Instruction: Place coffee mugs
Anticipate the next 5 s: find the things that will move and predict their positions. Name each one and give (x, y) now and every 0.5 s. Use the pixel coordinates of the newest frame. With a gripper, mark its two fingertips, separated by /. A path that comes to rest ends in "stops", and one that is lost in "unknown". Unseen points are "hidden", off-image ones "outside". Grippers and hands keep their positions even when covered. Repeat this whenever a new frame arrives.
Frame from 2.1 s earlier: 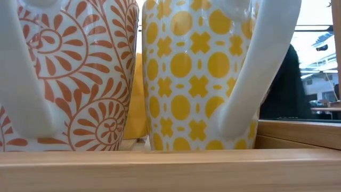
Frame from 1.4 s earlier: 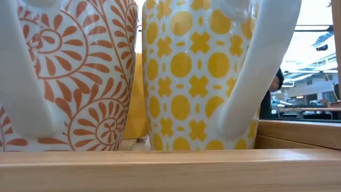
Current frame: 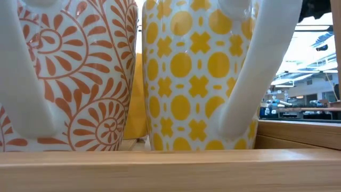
robot gripper: (294, 26)/(317, 18) (293, 41)/(315, 30) (292, 55)/(314, 42) (289, 65)/(311, 52) (288, 67)/(308, 57) stops

